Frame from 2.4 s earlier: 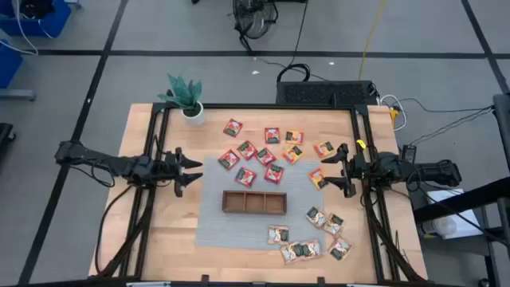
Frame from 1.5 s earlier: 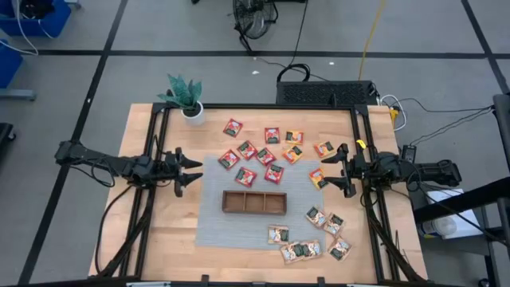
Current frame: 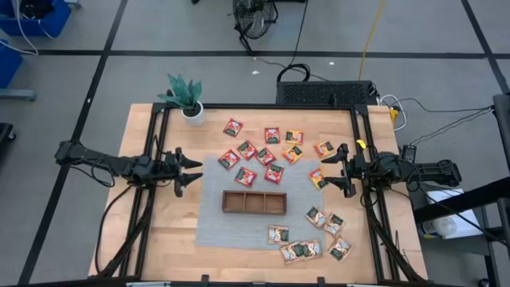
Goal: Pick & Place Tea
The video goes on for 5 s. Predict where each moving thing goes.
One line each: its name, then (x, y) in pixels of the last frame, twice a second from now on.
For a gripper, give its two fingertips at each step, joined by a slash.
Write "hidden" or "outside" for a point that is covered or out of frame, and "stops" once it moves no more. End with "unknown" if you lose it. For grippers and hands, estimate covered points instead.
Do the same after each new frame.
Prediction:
robot's right gripper: (321, 179)/(320, 164) (321, 179)/(320, 164) (321, 179)/(320, 164) (321, 179)/(320, 164) (322, 178)/(320, 164) (321, 170)/(320, 159) (323, 169)/(321, 157) (319, 198)/(325, 187) (318, 216)/(325, 207) (318, 224)/(324, 216) (322, 223)/(325, 218)

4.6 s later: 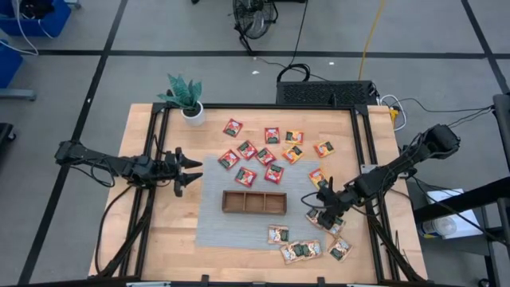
beige tea packet: (316, 217) (316, 217) (314, 219) (311, 220) (308, 222) (307, 223) (306, 224) (304, 226) hidden hidden hidden
robot's right gripper: (318, 225)/(325, 217) (323, 222)/(325, 219) (318, 218)/(318, 218) (312, 219)/(312, 217) (314, 223)/(318, 213) (314, 230)/(317, 222) (312, 230)/(316, 221) (309, 232)/(312, 224) (306, 229)/(307, 219) (304, 226)/(306, 214) (306, 230)/(309, 219)

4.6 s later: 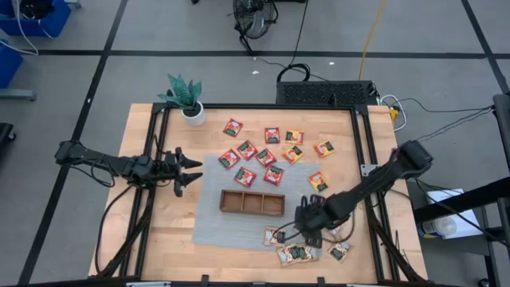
beige tea packet: hidden hidden hidden (287, 210) (274, 201) (268, 199) (266, 199) hidden hidden hidden hidden
robot's right gripper: (306, 231)/(307, 219) (306, 229)/(309, 220) (307, 225)/(307, 225) (283, 209)/(283, 209) (268, 201)/(268, 200) (268, 196)/(268, 195) (267, 201)/(268, 194) (272, 205)/(270, 196) (268, 207)/(262, 198) stops

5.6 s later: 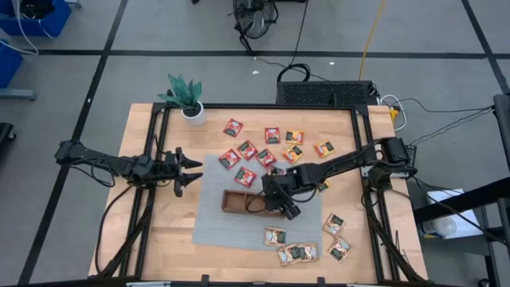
robot's right gripper: (273, 207)/(267, 198) (277, 208)/(272, 198) (285, 213)/(281, 206) (280, 209)/(280, 208) (277, 203)/(277, 203) (281, 202)/(281, 202) (281, 202)/(281, 202) (276, 201)/(277, 194) (274, 211)/(274, 211) (274, 214)/(274, 214) (279, 215)/(279, 215)

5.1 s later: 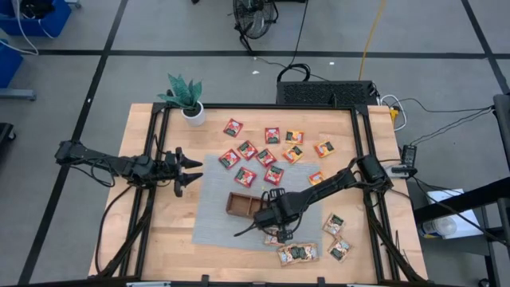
beige tea packet: (334, 225) (334, 225) (334, 225) hidden hidden hidden (317, 212) stops
robot's right gripper: (279, 212)/(279, 212) (281, 203)/(281, 203) (287, 205)/(287, 205) (314, 205)/(315, 205) (337, 228)/(343, 220) (333, 232)/(336, 226) (313, 207)/(315, 202) (295, 208)/(296, 202) (312, 203)/(317, 196) (318, 213)/(324, 208) (314, 217)/(319, 213)

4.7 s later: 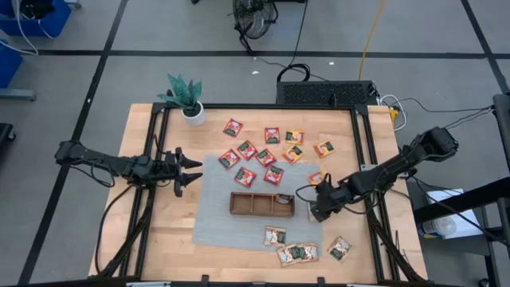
beige tea packet: (284, 199) (280, 198) (276, 196) stops
beige tea packet: (316, 211) (311, 212) (299, 210) (294, 210) stops
yellow tea packet: (319, 182) (315, 180) (303, 176) (296, 174) stops
robot's right gripper: (317, 216)/(323, 213) (313, 215)/(318, 211) (305, 205)/(306, 203) (300, 199)/(300, 199) (296, 219)/(296, 217) (290, 241)/(290, 225) (293, 248)/(296, 237) (295, 247)/(298, 237) (295, 248)/(299, 239) stops

